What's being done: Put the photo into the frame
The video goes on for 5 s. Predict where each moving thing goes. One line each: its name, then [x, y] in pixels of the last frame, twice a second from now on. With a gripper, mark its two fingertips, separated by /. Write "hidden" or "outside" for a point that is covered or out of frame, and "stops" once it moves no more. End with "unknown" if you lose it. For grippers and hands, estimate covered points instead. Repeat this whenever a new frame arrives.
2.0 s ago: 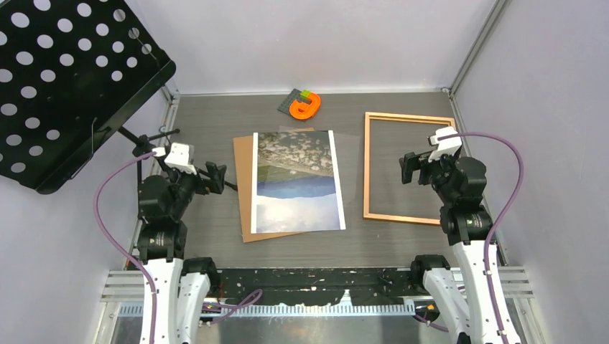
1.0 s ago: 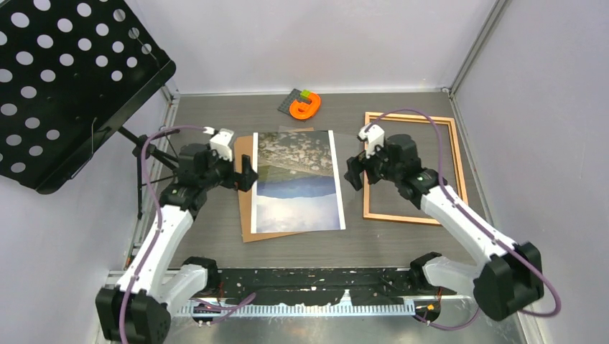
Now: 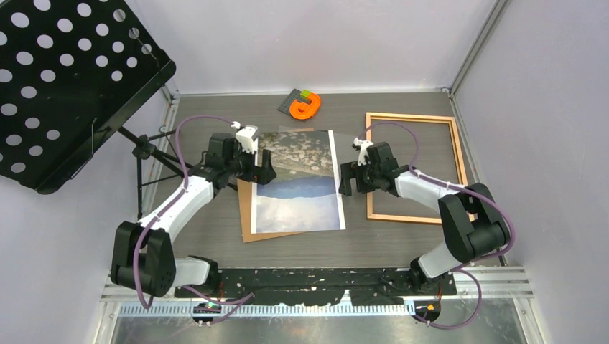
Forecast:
robot's left gripper: [253, 168]/[276, 174] [258, 174]/[280, 179] [266, 177]/[286, 181] [268, 177]/[287, 180] [269, 177]/[287, 179] [275, 183]/[289, 180] [261, 174]/[280, 173] [259, 184]/[280, 184] [264, 189]/[284, 190] [266, 187]/[285, 187] [269, 186]/[288, 186]
robot's right gripper: [341, 190]/[362, 185] [342, 185]/[364, 182] [340, 183]/[361, 181] [336, 181]/[356, 179] [337, 179]/[356, 179] [336, 179]/[355, 179] [340, 180]/[359, 180] [341, 181]/[360, 181] [339, 180]/[357, 181] [338, 178]/[355, 180] [344, 176]/[358, 181]

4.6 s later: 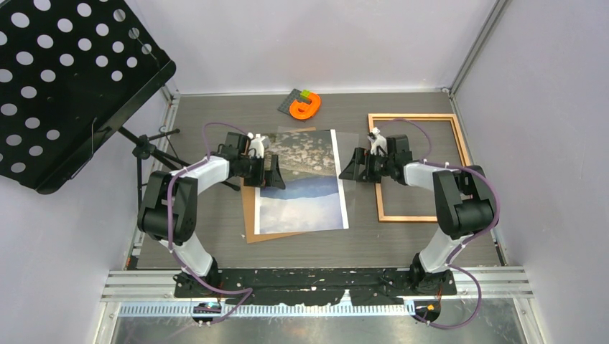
clear plastic sheet: [313, 175] [318, 174] [323, 173] [327, 171] [330, 169] [333, 167] [337, 158] [336, 153] stops
robot's left gripper: [266, 186]/[285, 187] [269, 186]/[288, 186] [272, 185]/[290, 186] [277, 187]/[294, 188] [277, 189]/[294, 191] [275, 168]/[292, 173] [281, 155]/[295, 160] [292, 151]/[301, 155] [298, 150]/[299, 150] [306, 153]/[306, 154] [305, 155]/[305, 155]
robot's right gripper: [340, 177]/[356, 180] [345, 176]/[358, 182] [349, 171]/[356, 176] [348, 174]/[353, 178] [349, 173]/[350, 173] [362, 167]/[362, 167] [364, 157]/[365, 156] stops

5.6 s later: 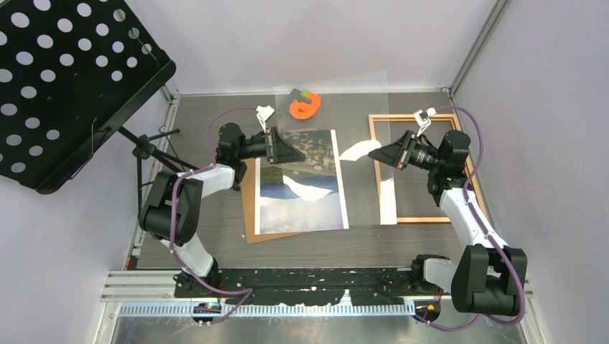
clear plastic sheet: [336, 151] [332, 153] [329, 154] [324, 155] [317, 155] [309, 154] [299, 153] [293, 151] [292, 149] [296, 148] [310, 142]
wooden picture frame: [423, 168] [423, 168] [423, 168] [423, 168] [423, 168] [423, 168] [417, 166] [405, 163] [394, 162] stops
robot's left gripper: [304, 156]/[304, 157] [304, 157]/[304, 157] [300, 158]/[300, 158] [299, 158]/[299, 158] [295, 151]/[295, 151] [286, 147]/[286, 146] [273, 140]/[273, 140] [269, 141]/[269, 141] [268, 138]/[268, 138] [272, 134]/[272, 134] [289, 124]/[289, 124]
robot's right gripper: [370, 153]/[370, 153] [370, 154]/[371, 154] [369, 158]/[378, 159] [386, 152]/[406, 154] [383, 168]/[405, 168] [371, 184]/[390, 182] [371, 186]/[377, 186] [355, 182]/[360, 183] [338, 176]/[355, 179] [392, 148]/[415, 151] [433, 167]/[454, 170]

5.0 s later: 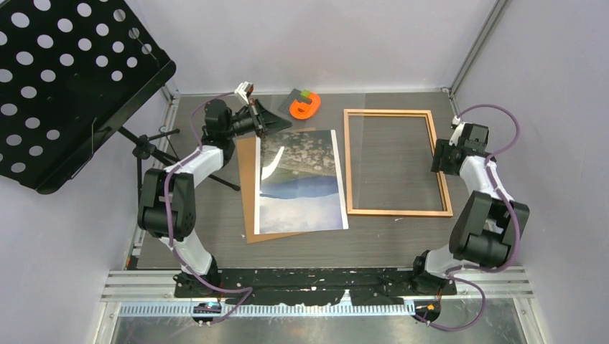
clear plastic sheet: [311, 142] [330, 134] [348, 134] [368, 144] [383, 154] [390, 141] [393, 140] [393, 144] [391, 149] stops
robot's left gripper: [291, 123]/[291, 123] [304, 117]/[304, 116] [319, 116]/[319, 116] [349, 131]/[349, 130] [357, 136]/[357, 136] [364, 122]/[364, 121] [368, 118]/[369, 118] [371, 121]/[371, 121] [374, 124]/[374, 124] [373, 131]/[373, 131] [373, 132]/[373, 132]
robot's right gripper: [434, 168]/[454, 171] [436, 168]/[446, 169] [435, 173]/[440, 174] [432, 184]/[437, 185] [433, 183]/[438, 184] [435, 168]/[440, 169] [434, 166]/[440, 168] [434, 167]/[438, 168] [433, 171]/[437, 172] [431, 175]/[442, 178] [435, 176]/[447, 179]

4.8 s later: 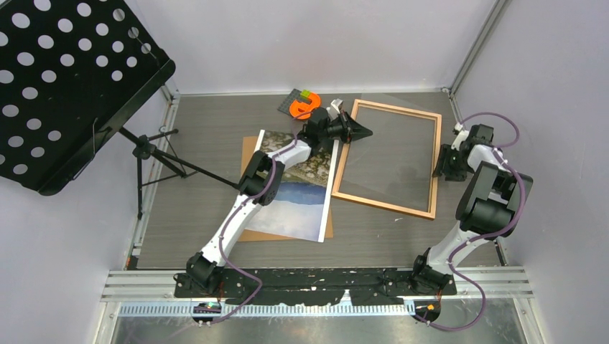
robot's left gripper: [373, 132]/[373, 132] [373, 132]/[373, 132] [372, 136]/[372, 136] [371, 140]/[371, 140] [371, 143]/[371, 143] stops

